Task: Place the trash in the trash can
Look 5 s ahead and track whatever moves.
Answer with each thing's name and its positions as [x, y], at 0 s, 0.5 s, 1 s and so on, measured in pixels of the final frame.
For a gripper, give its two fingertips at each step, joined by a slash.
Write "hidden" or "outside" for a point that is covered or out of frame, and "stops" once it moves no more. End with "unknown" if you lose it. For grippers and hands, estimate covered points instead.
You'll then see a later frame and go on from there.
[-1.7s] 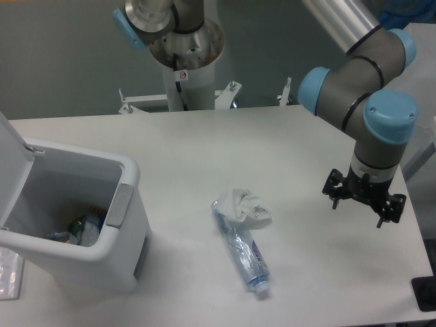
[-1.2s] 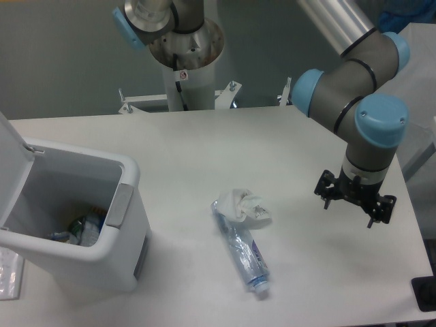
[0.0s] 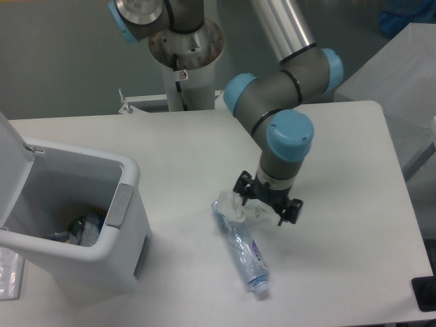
crumpled white wrapper: [244, 208] [244, 208] [244, 208] [244, 208] [246, 210] [248, 213] [256, 220] [246, 224] [180, 215] [114, 206] [70, 186]
gripper: [278, 221]/[245, 203] [261, 225]/[226, 207] [247, 211]/[213, 194] [245, 210]/[210, 194] [240, 202]/[227, 196] [233, 203]/[233, 203] [246, 209]/[246, 209] [246, 211]/[246, 211] [207, 200]/[207, 200] [117, 187]/[117, 187] [64, 171]/[57, 167]

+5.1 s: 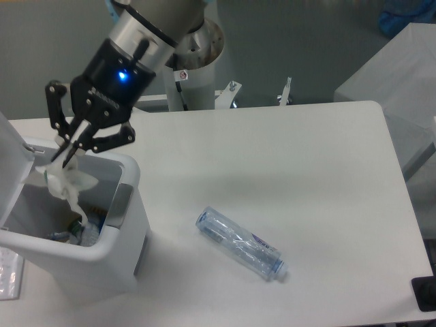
crumpled white wrapper: [65, 184] [74, 201] [83, 219] stops
gripper: [63, 166]/[50, 159] [88, 160]/[32, 125] [171, 166]/[115, 141] [255, 208]/[204, 202] [308, 227]/[263, 234] [329, 229]/[289, 241] [317, 246]/[280, 264] [296, 255]/[262, 277] [294, 257]/[264, 282] [299, 256]/[272, 283] [292, 257]/[268, 281]

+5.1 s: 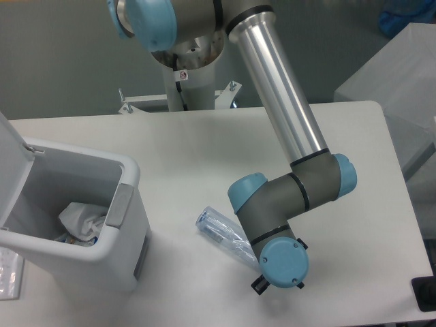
clear plastic bottle: [241, 244] [242, 239] [244, 244] [241, 247] [239, 245] [229, 240] [207, 231] [181, 225] [118, 220] [73, 220] [76, 218]
gripper: [290, 258]/[268, 280] [287, 261]/[269, 279] [289, 272]/[274, 288] [283, 281]/[274, 289] [282, 281]/[273, 288] [272, 276]/[261, 283] [245, 261]/[229, 265] [236, 255]/[218, 254] [127, 264]/[105, 260] [75, 246]/[51, 241] [101, 249]/[48, 232]

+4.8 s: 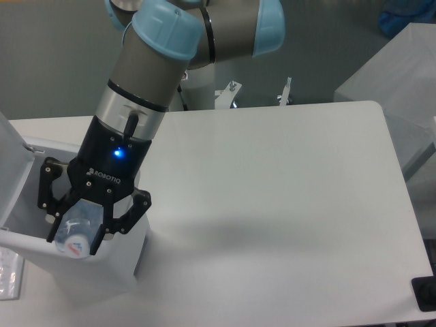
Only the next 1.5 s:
clear plastic bottle: [80, 224] [68, 206] [62, 208] [58, 217]
gripper: [90, 249]/[53, 238] [111, 243]/[47, 223] [188, 239]/[124, 232] [283, 276]/[227, 268]

